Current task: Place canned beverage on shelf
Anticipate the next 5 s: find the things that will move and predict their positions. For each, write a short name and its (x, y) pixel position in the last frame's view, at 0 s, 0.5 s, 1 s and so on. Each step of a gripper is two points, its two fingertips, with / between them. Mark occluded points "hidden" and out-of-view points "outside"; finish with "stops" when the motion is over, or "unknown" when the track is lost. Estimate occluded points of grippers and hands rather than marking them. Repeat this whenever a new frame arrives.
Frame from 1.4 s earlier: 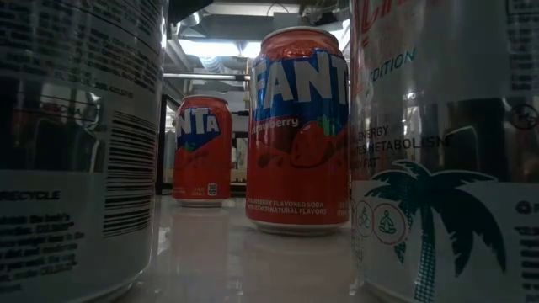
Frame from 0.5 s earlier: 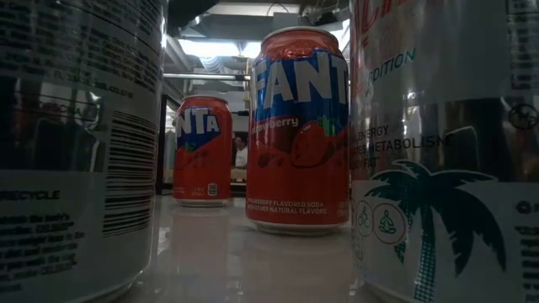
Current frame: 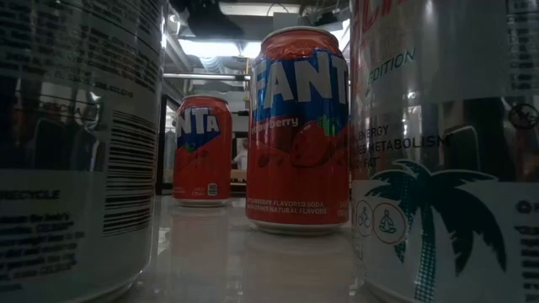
red strawberry Fanta can: (202, 151) (202, 151) (202, 151) (203, 151) (204, 151) (206, 151) (240, 116) hidden hidden hidden hidden
black robot gripper: (152, 34)/(195, 35) (167, 69)/(203, 62) (183, 103)/(210, 89) (197, 131)/(215, 112) (203, 132)/(213, 119) (209, 133)/(211, 126) (243, 99)/(239, 100) (267, 95)/(259, 97) (287, 91)/(277, 92) (297, 109)/(287, 109) (299, 120)/(288, 120)

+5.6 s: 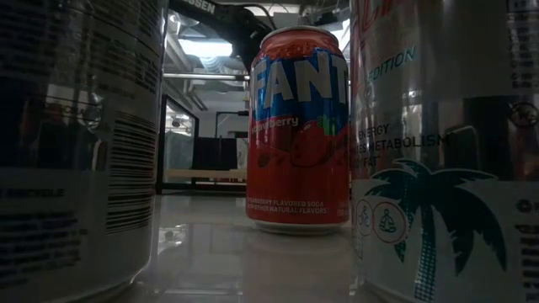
black robot gripper: (299, 122)/(288, 122) (299, 122)/(286, 122) (291, 116)/(274, 116) (285, 126)/(254, 126) (289, 130)/(257, 130) (300, 115)/(269, 115) (298, 97)/(268, 98) (269, 74)/(251, 77) (209, 49)/(219, 53) (150, 38)/(177, 41) (121, 61)/(152, 65)

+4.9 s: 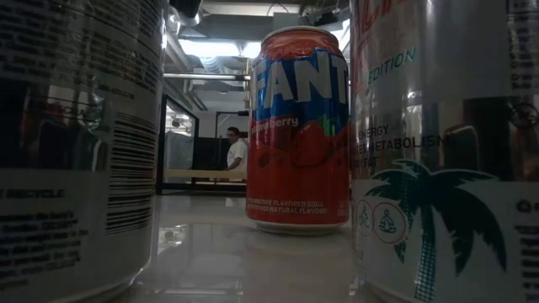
red strawberry Fanta can: hidden hidden hidden hidden hidden (184, 108) (228, 90) (254, 101) (263, 117) (263, 129) (264, 141)
black robot gripper: (126, 55)/(156, 59) (102, 86)/(138, 90) (94, 116)/(129, 116) (111, 119)/(139, 117) (142, 103)/(159, 103) (178, 84)/(185, 85) (224, 72)/(223, 72) (255, 86)/(247, 86) (267, 102)/(255, 101) (268, 114)/(254, 113) (270, 125)/(253, 123)

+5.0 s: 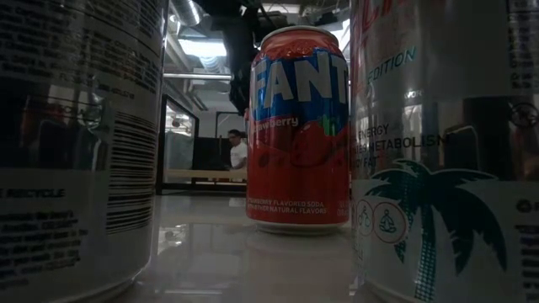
black robot gripper: (270, 125)/(253, 123) (280, 126)/(253, 125) (282, 126)/(254, 125) (283, 117)/(255, 117) (285, 108)/(255, 109) (268, 116)/(239, 117) (275, 128)/(246, 130) (277, 129)/(249, 130) stops

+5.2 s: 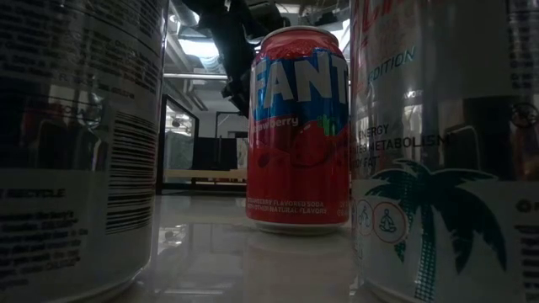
black robot gripper: (283, 130)/(254, 130) (290, 120)/(261, 120) (281, 128)/(252, 128) (283, 130)/(253, 130) (285, 126)/(255, 126) (286, 123)/(257, 123) (288, 120)/(259, 120) outside outside outside outside

